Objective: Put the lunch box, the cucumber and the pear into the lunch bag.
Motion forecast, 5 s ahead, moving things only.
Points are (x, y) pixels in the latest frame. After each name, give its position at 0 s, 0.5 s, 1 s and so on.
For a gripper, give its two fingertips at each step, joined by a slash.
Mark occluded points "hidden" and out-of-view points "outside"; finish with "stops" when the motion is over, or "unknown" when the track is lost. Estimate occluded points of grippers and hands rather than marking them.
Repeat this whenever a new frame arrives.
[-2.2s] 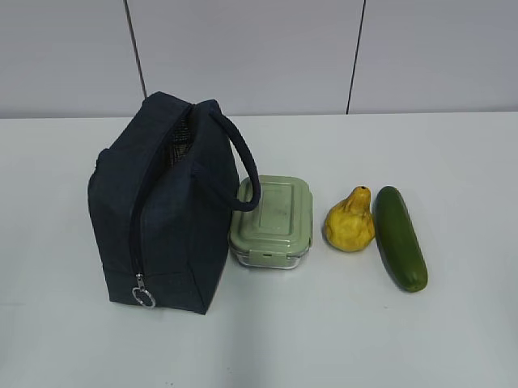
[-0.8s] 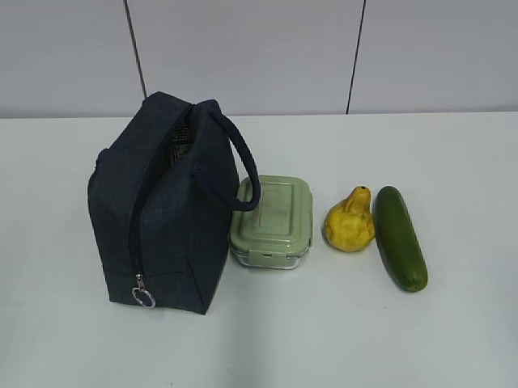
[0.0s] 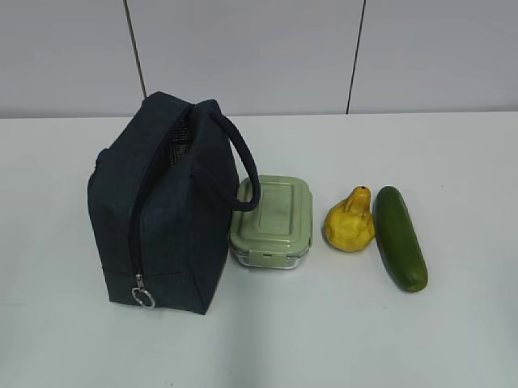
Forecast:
robot's left gripper: outside outside outside outside/(18, 190) (61, 180)/(83, 183) (63, 183)/(85, 186) (63, 182)/(86, 186) (62, 180)/(85, 184) stops
robot's right gripper: outside outside outside outside (460, 208)/(490, 213) (418, 228)/(455, 234) (406, 243)/(445, 247) (399, 257)/(437, 257) (391, 266)/(429, 266) (383, 266)/(420, 268) (387, 268)/(410, 269)

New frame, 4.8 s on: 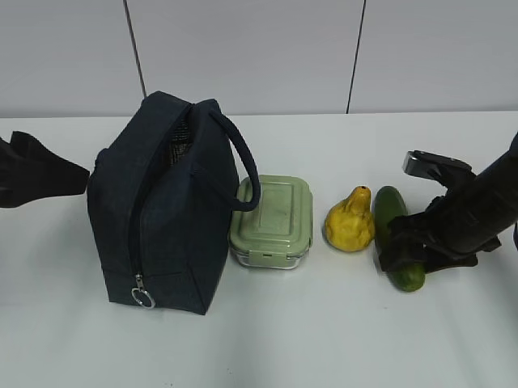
green cucumber: (398, 238) (404, 223) (423, 188) (422, 152) (354, 114) (245, 96) (161, 93) (163, 137) (197, 173) (199, 180) (187, 189)
robot's left gripper: (61, 179)/(84, 183) (61, 184)/(84, 188) (79, 205)/(99, 211) (104, 223)/(106, 223) (102, 215)/(102, 215) stops
robot's right gripper: (383, 267)/(415, 269) (395, 254)/(418, 256) (415, 220)/(439, 220) (423, 186)/(448, 186) (343, 140)/(363, 147) (180, 119)/(209, 127) (134, 127)/(164, 137) (145, 175)/(173, 179) (186, 210)/(214, 210) (185, 212)/(214, 212) (173, 217)/(201, 214)

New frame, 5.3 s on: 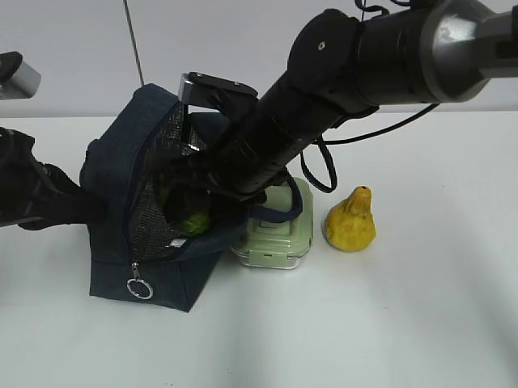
yellow pear: (350, 221) (350, 221) (350, 221) (350, 221) (350, 221) (351, 221) (354, 220) (345, 154) (238, 112) (172, 131) hidden
green cucumber: (180, 194) (165, 216) hidden hidden hidden hidden hidden hidden hidden hidden hidden
robot's right gripper: (168, 214)/(205, 211) (163, 183)/(203, 179) (269, 142)/(303, 129) (351, 157)/(383, 151) (344, 190)/(374, 186) (342, 198)/(371, 194) (349, 201)/(361, 199) (355, 137)/(366, 135) (245, 72)/(257, 72) (174, 95)/(187, 94) (189, 162)/(199, 159)

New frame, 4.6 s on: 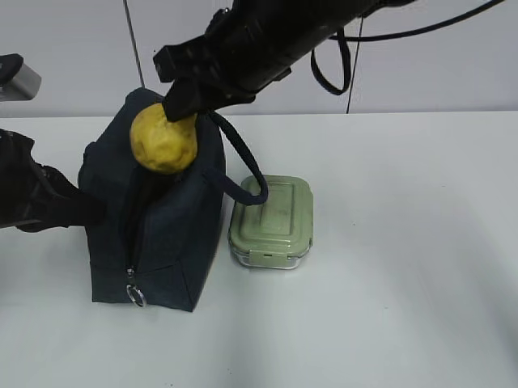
green-lidded lunch box: (271, 221) (271, 221) (271, 221) (271, 221) (271, 221) (271, 221) (271, 221) (270, 221) (268, 222) (306, 193) (307, 119)
robot's right gripper: (170, 106)/(183, 105) (189, 166)/(200, 162) (156, 164)/(193, 156) (224, 94)/(260, 98) (308, 160)/(336, 172) (294, 196)/(319, 211) (290, 203)/(314, 217) (285, 209)/(308, 224) (287, 212)/(300, 221) (327, 185)/(341, 193) (331, 107)/(344, 118)

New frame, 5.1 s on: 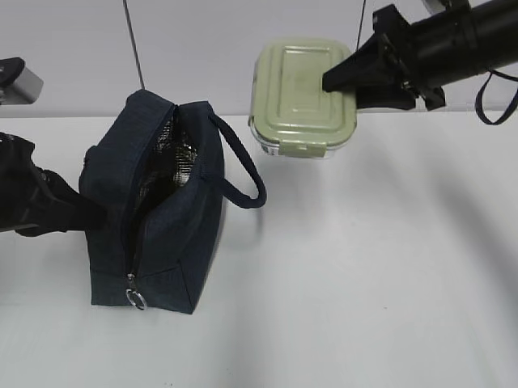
green-lidded lunch box: (303, 98) (275, 125) (246, 153) (218, 180) (200, 189) (182, 197) (170, 199) (170, 198) (170, 198) (170, 198) (176, 196)
robot's left gripper: (102, 222)/(102, 222) (102, 223)/(102, 223) (102, 225)/(102, 225) (103, 225)/(103, 225) (103, 226)/(103, 226) (111, 231)/(111, 231) stops
robot's right gripper: (326, 84)/(338, 97) (216, 68)/(234, 81) (217, 110)/(236, 118) (233, 163)/(252, 167) (179, 163)/(200, 169) (158, 181)/(186, 184) (142, 172)/(178, 172) (176, 143)/(210, 135) (197, 141)/(230, 132) (201, 162)/(224, 155) (219, 159)/(220, 159)

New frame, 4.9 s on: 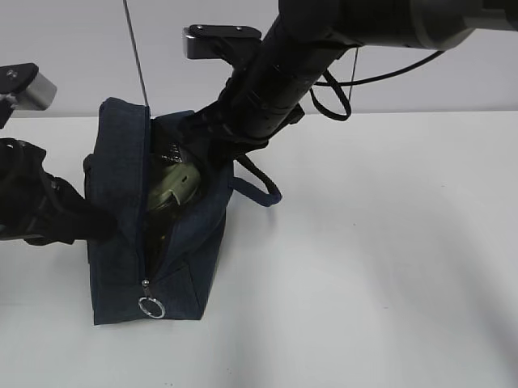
navy lunch bag: (157, 210) (182, 202) (206, 194) (217, 196) (227, 197) (232, 198) stops
green-lidded lunch box: (172, 196) (190, 196) (209, 196) (221, 196) (234, 196) (239, 196) stops
robot's left gripper: (111, 231)/(111, 231) (119, 233)/(119, 233) (137, 205)/(137, 205) (164, 209)/(165, 209) (166, 209)/(166, 209) (155, 206)/(175, 209) (102, 167)/(127, 174) (96, 201)/(122, 215) (93, 239)/(118, 255) stops
robot's right gripper: (213, 160)/(214, 160) (254, 149)/(254, 149) (282, 154)/(283, 154) (317, 157)/(318, 157) (278, 155)/(302, 151) (277, 109)/(307, 103) (293, 125)/(324, 118) (296, 197)/(322, 182) (300, 257)/(315, 240) stops

